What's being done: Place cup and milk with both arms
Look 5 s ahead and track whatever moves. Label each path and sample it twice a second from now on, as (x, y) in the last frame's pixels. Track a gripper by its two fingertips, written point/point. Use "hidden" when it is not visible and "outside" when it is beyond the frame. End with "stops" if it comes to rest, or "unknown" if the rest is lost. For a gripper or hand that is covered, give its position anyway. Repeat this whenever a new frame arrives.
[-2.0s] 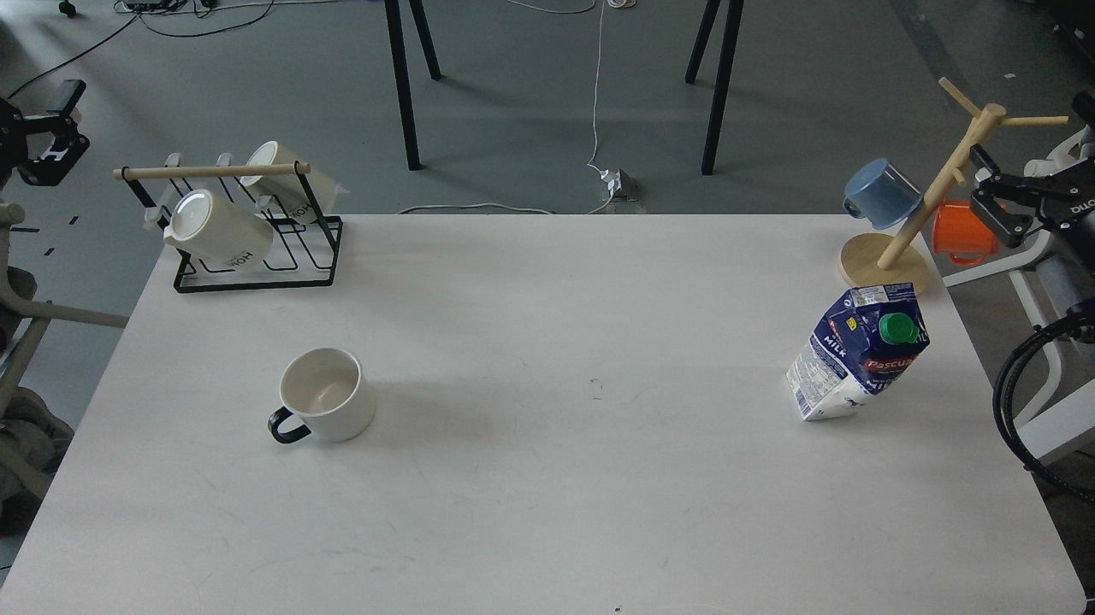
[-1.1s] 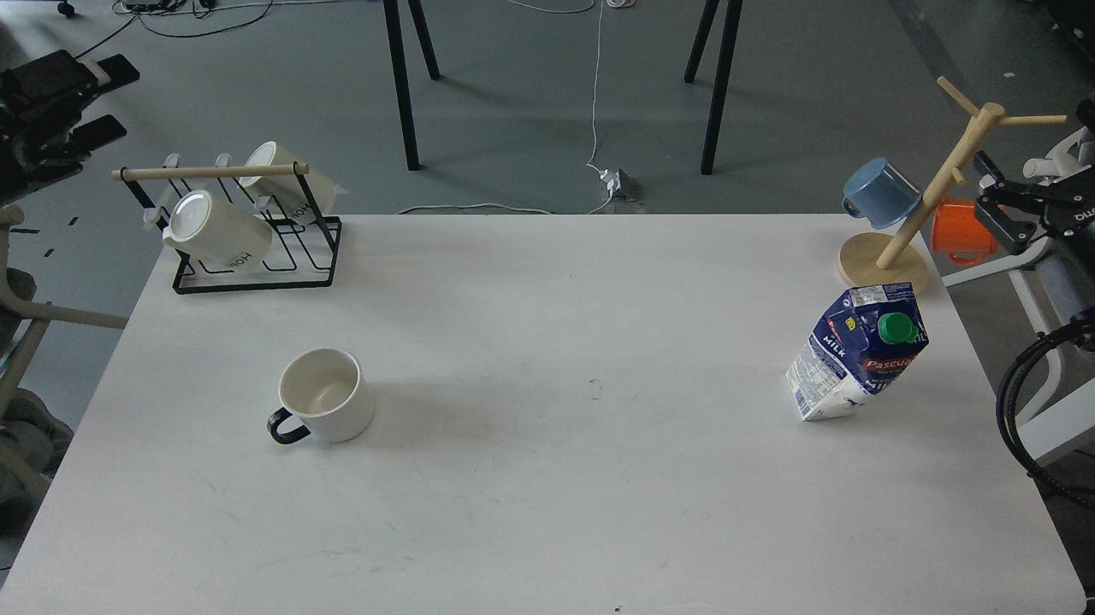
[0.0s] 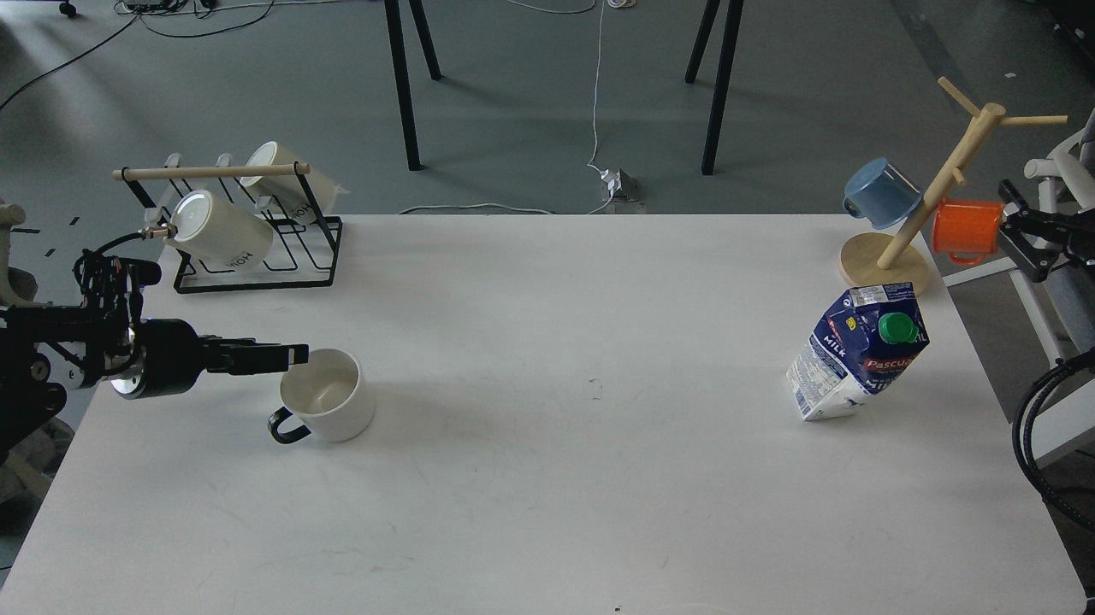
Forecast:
white mug with black handle: (325, 395) (325, 395) (325, 395) (316, 396) (370, 253) (515, 368) (545, 403) (539, 415) (528, 413) stops
robot's left gripper: (275, 402)/(223, 379) (297, 419)/(250, 400) (283, 422)/(264, 414) (272, 425)/(272, 425) (304, 297)/(304, 297) (472, 386)/(472, 386) (496, 419)/(494, 416) (489, 428)/(482, 420) (478, 426)/(461, 409) (483, 346)/(444, 342) (218, 129)/(229, 187)
robot's right gripper: outside/(1001, 196) (1093, 170)/(1000, 208) (1092, 184)/(999, 221) outside/(1004, 227) outside/(1009, 234) outside/(1046, 245) outside/(1046, 245) outside/(1045, 247) outside/(1046, 248) outside/(1070, 287) (1044, 404)/(967, 431)

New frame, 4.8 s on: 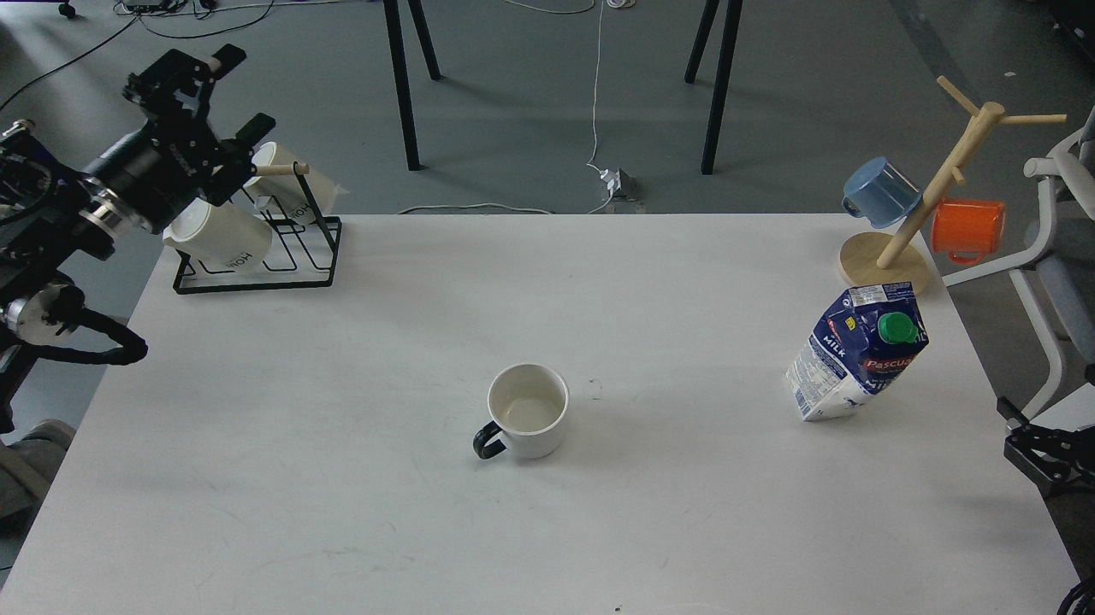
blue and white milk carton: (855, 352) (855, 352) (855, 352) (855, 352) (855, 352) (837, 343) (772, 329) (690, 364) (643, 383) (634, 384) (630, 383)
robot's left gripper: (315, 138)/(313, 189) (191, 220)/(202, 277) (218, 246)/(225, 301) (221, 261)/(227, 315) (223, 270)/(229, 324) (223, 272)/(228, 326) (222, 286)/(225, 339) (223, 292)/(225, 345) stops
robot's right gripper: (1087, 377)/(1006, 405) (940, 448)/(875, 471) (915, 406)/(851, 427) (909, 387)/(844, 407) (882, 366)/(820, 385) (851, 364)/(837, 368) (750, 343)/(738, 350) (674, 386)/(662, 395) (643, 391)/(631, 400) (650, 393)/(624, 413) (673, 387)/(619, 430)

